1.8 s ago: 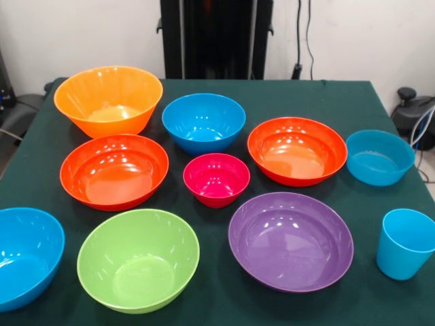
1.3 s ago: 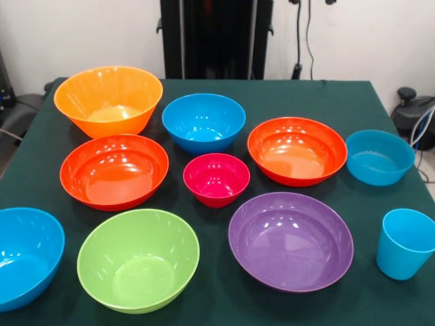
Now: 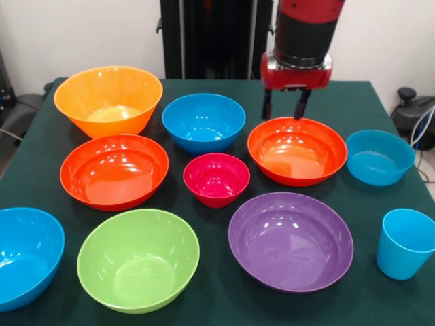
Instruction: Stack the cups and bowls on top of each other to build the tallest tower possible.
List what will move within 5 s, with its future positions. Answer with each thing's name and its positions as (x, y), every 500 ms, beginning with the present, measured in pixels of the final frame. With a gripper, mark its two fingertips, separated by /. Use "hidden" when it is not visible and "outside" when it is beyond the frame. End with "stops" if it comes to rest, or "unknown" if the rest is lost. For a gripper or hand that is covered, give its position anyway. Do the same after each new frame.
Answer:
small pink bowl: (216, 180) (216, 180) (216, 180) (214, 179) (209, 179) (199, 181) stops
gripper: (298, 118)/(274, 119) (270, 134)/(247, 134) (261, 147)/(238, 146) (268, 163)/(245, 164) (271, 171)/(248, 172) (273, 160)/(250, 161) (264, 143)/(238, 144) (228, 160)/(203, 160) (227, 176)/(202, 178) (249, 180)/(224, 182) (260, 181)/(235, 184)

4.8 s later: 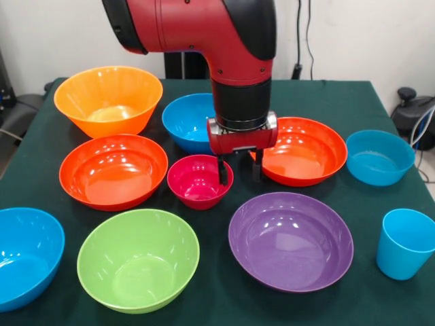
small pink bowl: (200, 181) (199, 183) (199, 183) (199, 183) (199, 183) (199, 183) (199, 183) (202, 182) (210, 182) (216, 180) (217, 183)
gripper: (252, 180)/(228, 183) (264, 181)/(239, 185) (278, 184)/(254, 188) (278, 182)/(255, 186) (264, 162)/(239, 164) (258, 157)/(232, 159) (251, 173)/(226, 175) (251, 177)/(227, 179) (252, 183)/(229, 186) (248, 182)/(226, 185) (249, 182)/(237, 183)

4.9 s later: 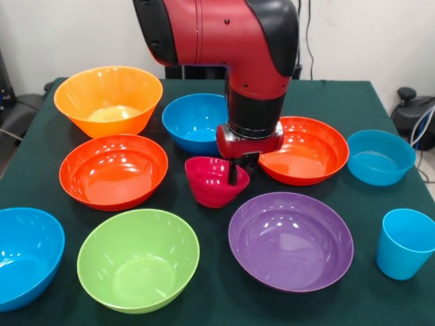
small pink bowl: (216, 181) (219, 189) (199, 172) (172, 135) (174, 103) (216, 85) (243, 70) (262, 73) (271, 82) (272, 96) (276, 106)
shallow red-orange bowl: (299, 151) (299, 151) (299, 151) (299, 151) (299, 151) (299, 151) (299, 151) (299, 151) (299, 151) (299, 151) (289, 144)
gripper: (248, 182)/(239, 183) (252, 183)/(252, 183) (233, 165)/(233, 165) (202, 129)/(202, 129) (207, 102)/(207, 102) (253, 82)/(253, 82) (276, 62)/(276, 62) (294, 67)/(294, 67) (302, 76)/(302, 76) (301, 91)/(301, 91) (304, 102)/(304, 102)

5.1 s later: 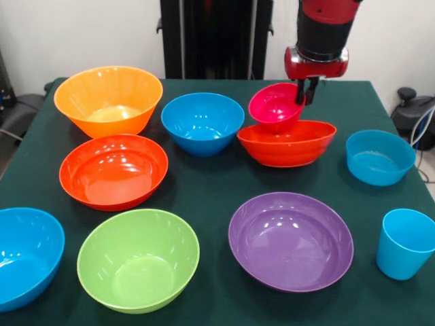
small pink bowl: (277, 108) (291, 119) (294, 120) (283, 125) (271, 135) (253, 131) (239, 123) (177, 84) (99, 47) (120, 22) hidden
shallow red-orange bowl: (287, 143) (287, 146) (285, 147) (285, 147) (285, 147) (283, 149) stops
gripper: (306, 104)/(306, 104) (318, 111)/(318, 111) (323, 113)/(323, 113) (313, 117)/(313, 117) (301, 131)/(301, 131) (281, 128)/(281, 128) (267, 121)/(267, 121) (216, 90)/(216, 90) (137, 47)/(137, 47) (152, 15)/(152, 15) outside

